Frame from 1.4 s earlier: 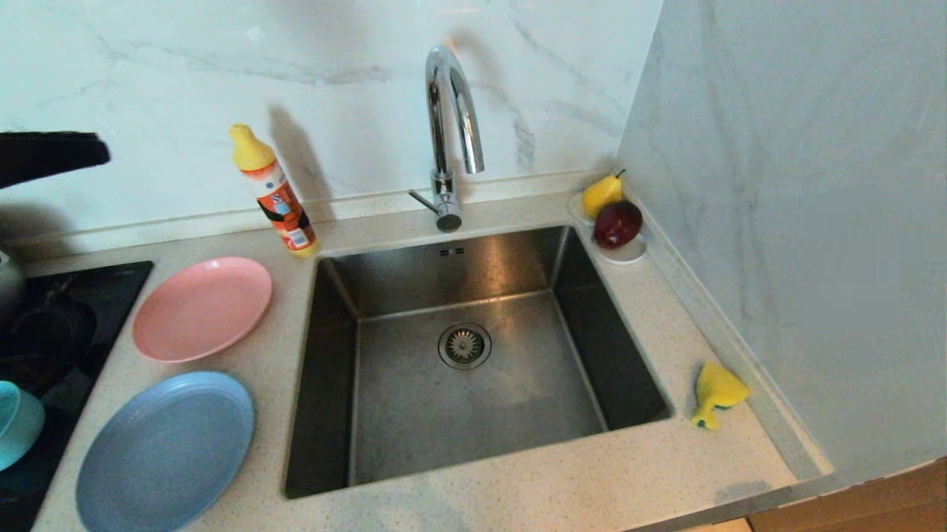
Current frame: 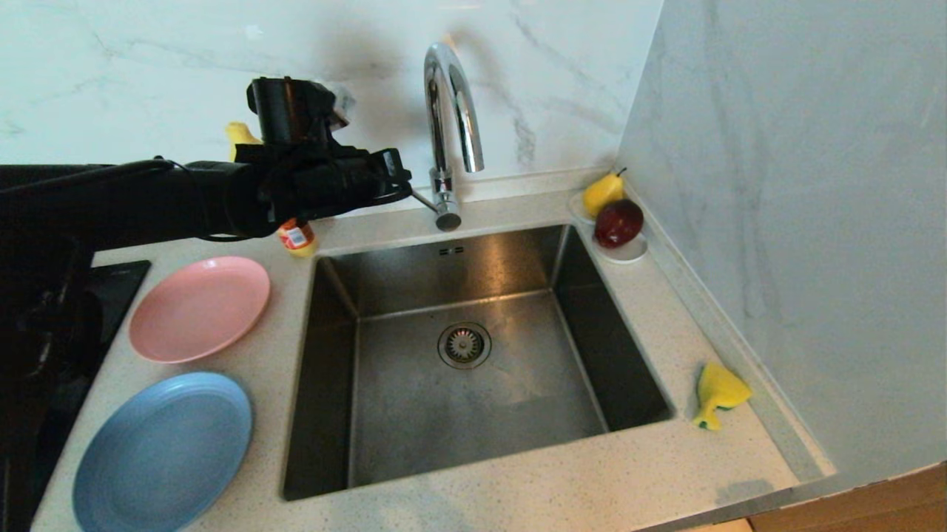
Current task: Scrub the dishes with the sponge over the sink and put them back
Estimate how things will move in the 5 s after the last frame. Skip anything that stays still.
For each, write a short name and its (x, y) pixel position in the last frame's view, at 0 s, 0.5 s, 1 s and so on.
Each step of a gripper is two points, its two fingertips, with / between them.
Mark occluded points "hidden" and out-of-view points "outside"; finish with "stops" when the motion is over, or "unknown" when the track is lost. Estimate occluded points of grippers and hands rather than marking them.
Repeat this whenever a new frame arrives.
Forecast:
robot's left gripper: (403, 174)/(404, 173) (410, 180)/(411, 180) (410, 183)/(410, 183) (410, 187)/(411, 187) (411, 195)/(412, 195) (409, 206)/(410, 206) (377, 152)/(378, 152) (212, 69)/(213, 69) outside outside outside

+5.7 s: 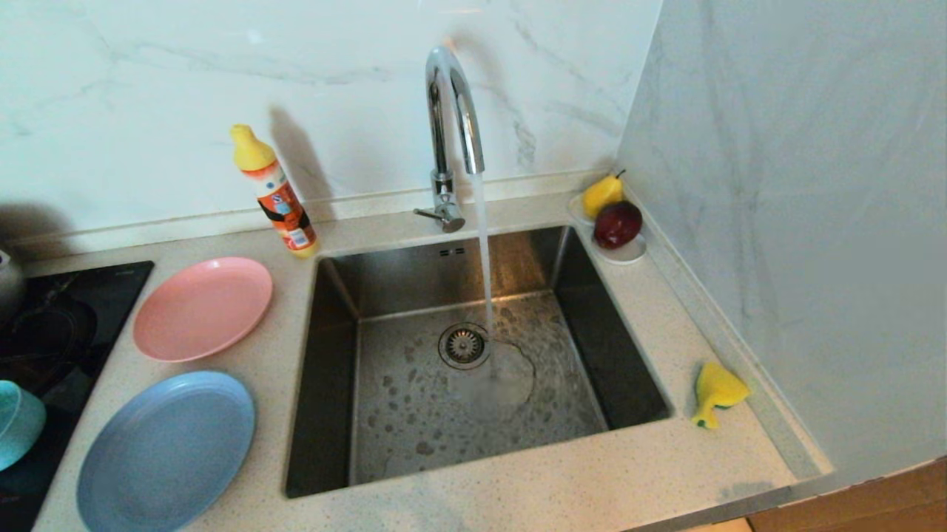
robot's right gripper: outside outside outside outside outside outside (851, 346)/(852, 345) (739, 366)/(741, 366) (709, 408)/(711, 408) (704, 421)/(714, 426) (682, 424)/(740, 457)

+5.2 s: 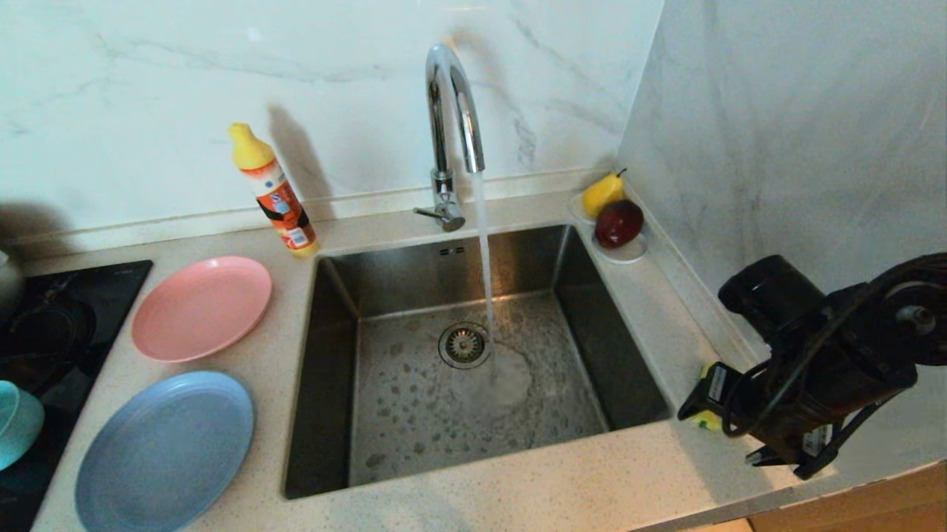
yellow and green sponge: (719, 392) (719, 392) (719, 391) (715, 389) (715, 389) (716, 389) (716, 388) (716, 387) (712, 383) (708, 379) (704, 375)
robot's right gripper: (676, 417)/(741, 458) (662, 394)/(728, 445) (651, 370)/(715, 420) (657, 355)/(718, 406) (667, 353)/(729, 405) (671, 358)/(735, 413) (678, 360)/(745, 413) (679, 355)/(743, 408) (680, 353)/(744, 406) (694, 364)/(726, 391) (709, 372)/(710, 373)

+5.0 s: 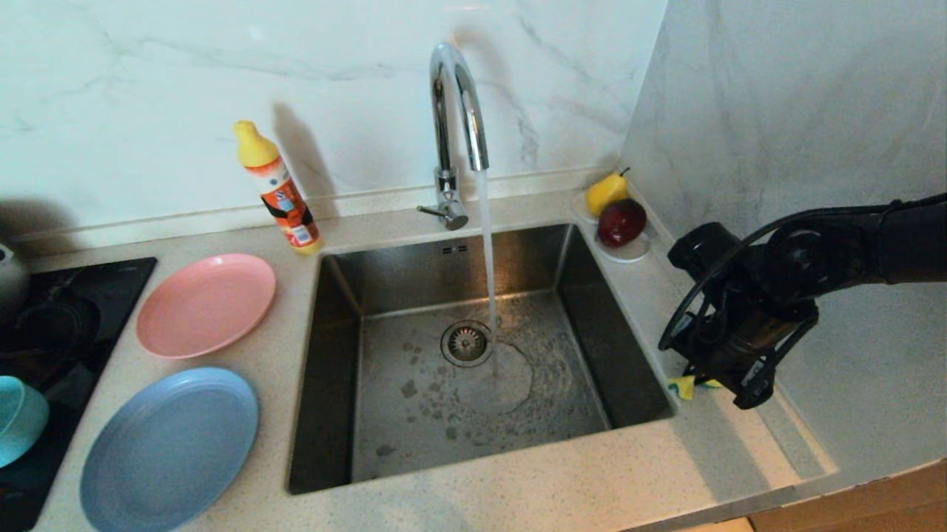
yellow and green sponge: (704, 375) (697, 354) (681, 364) (660, 367) (621, 396) (570, 393) (519, 389) (532, 393) (555, 397) (562, 387) (559, 389)
robot's right gripper: (709, 372)/(710, 373) (698, 363)/(699, 364) (685, 373)/(687, 374) (666, 380)/(667, 379) (631, 411)/(632, 409) (560, 385)/(561, 383) (520, 398)/(521, 397) (535, 423)/(537, 422) (561, 413)/(562, 412) (567, 399)/(569, 398) (565, 402)/(567, 401)

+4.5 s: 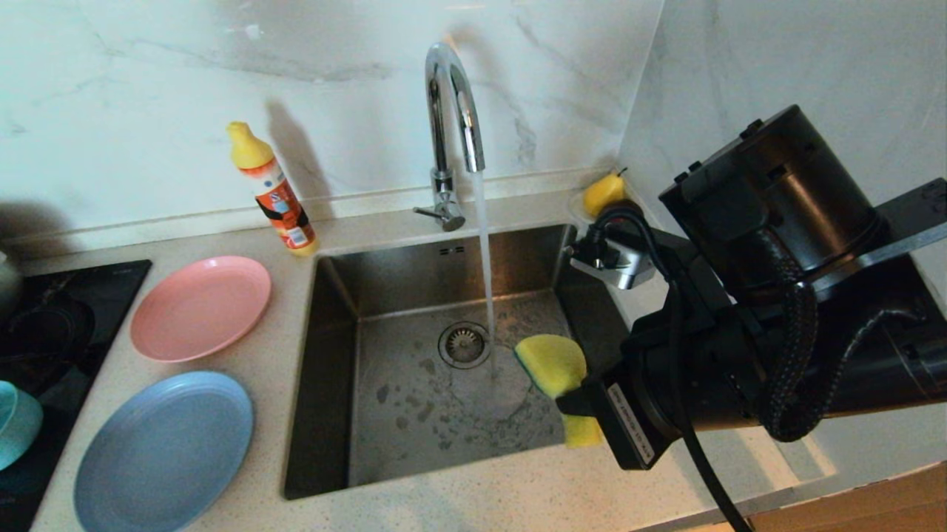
yellow and green sponge: (562, 386) (559, 389) (550, 395) (550, 393) (550, 392) (552, 392) (553, 393) (552, 394) (552, 389) (556, 382) (557, 365)
teal bowl: (6, 426) (6, 426) (6, 426) (6, 426) (6, 426) (6, 426) (5, 429) (0, 444) (1, 420) (13, 319) (106, 273)
robot's left gripper: outside outside outside outside outside outside outside outside outside outside (88, 277)/(90, 275)

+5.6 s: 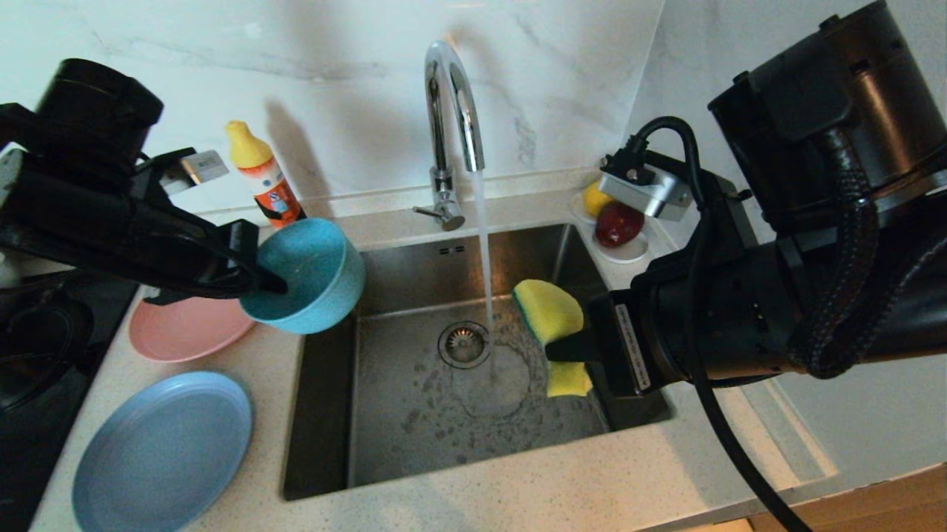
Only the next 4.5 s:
yellow and green sponge: (555, 334) (563, 329) (569, 326) (576, 324) (577, 324) (578, 325) (578, 326) (578, 328) (567, 342) (558, 355)
teal bowl: (303, 276) (403, 299) (450, 303) (467, 298) (476, 290) (475, 287) (472, 286) (467, 286) (442, 282) (420, 278)
robot's left gripper: (275, 290)/(277, 289) (373, 310)/(375, 310) (418, 314)/(420, 313) (432, 310)/(434, 310) (443, 304)/(445, 303) (446, 301)/(447, 301) (439, 296)/(440, 296) (435, 295)/(436, 294) (406, 291)/(407, 291) (358, 251)/(360, 251)
robot's right gripper: (557, 347)/(558, 346) (565, 343)/(566, 342) (572, 338)/(574, 338) (577, 337)/(579, 336) (579, 336)/(581, 335) (584, 339)/(586, 339) (582, 340)/(584, 339) (579, 342)/(581, 342) (571, 363)/(573, 363) (551, 376)/(553, 376)

